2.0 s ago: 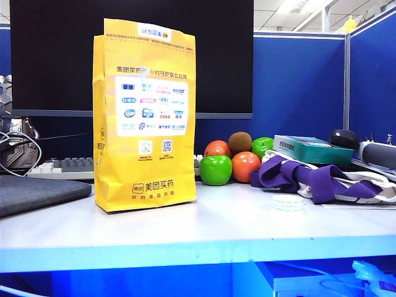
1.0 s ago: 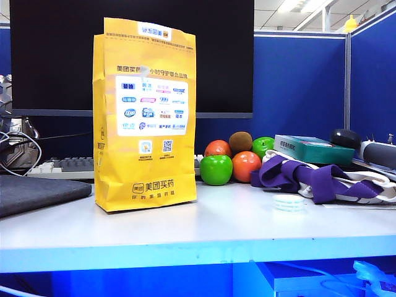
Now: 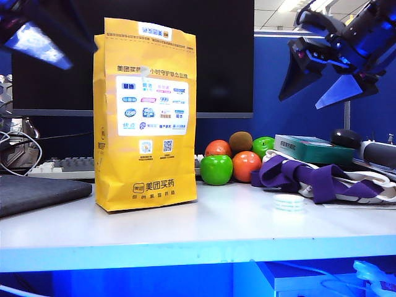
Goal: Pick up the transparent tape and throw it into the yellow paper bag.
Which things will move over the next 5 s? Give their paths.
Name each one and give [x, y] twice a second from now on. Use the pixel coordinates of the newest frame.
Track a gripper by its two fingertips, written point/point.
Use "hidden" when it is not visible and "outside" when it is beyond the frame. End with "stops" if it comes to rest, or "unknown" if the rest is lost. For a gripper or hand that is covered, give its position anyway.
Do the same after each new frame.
transparent tape roll: [288, 202] [288, 202] [288, 202] [288, 202] [288, 202] [288, 202] [288, 202] [289, 202] [291, 203] [298, 202] [290, 156]
robot's left gripper: [74, 65]/[98, 48] outside [178, 11]/outside [189, 32]/[219, 12] [196, 39]/[226, 19] stops
robot's right gripper: [283, 103]/[319, 111] [295, 135]/[330, 143] [284, 156]/[316, 164] [280, 179]/[313, 189] [273, 195]/[307, 199] [270, 207]/[304, 206] [272, 209]/[306, 209] [270, 209]/[305, 212] [283, 212]/[319, 211] [296, 214]/[319, 212] [293, 194]/[311, 193]

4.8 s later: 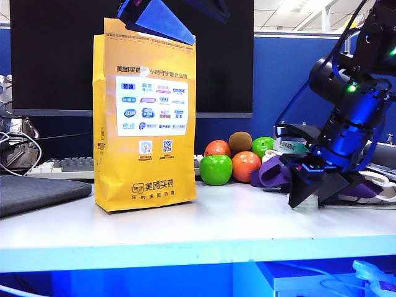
transparent tape roll: [303, 201] [276, 107] hidden hidden [161, 4] hidden hidden hidden hidden hidden hidden
robot's left gripper: [197, 40]/[226, 19] [185, 14]/outside outside outside outside outside outside outside outside outside outside
robot's right gripper: [298, 213]/[317, 211] [265, 104]/[281, 106] [239, 27]/[253, 38] outside outside/[168, 15] outside/[165, 7] outside outside outside outside outside

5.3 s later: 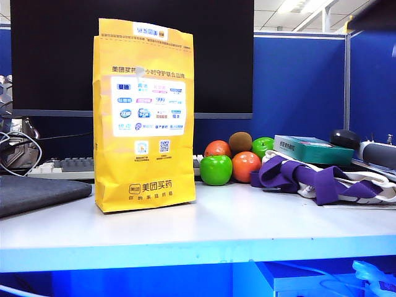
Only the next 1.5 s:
robot's right gripper: [351, 32]/[395, 55] [385, 37]/outside outside outside

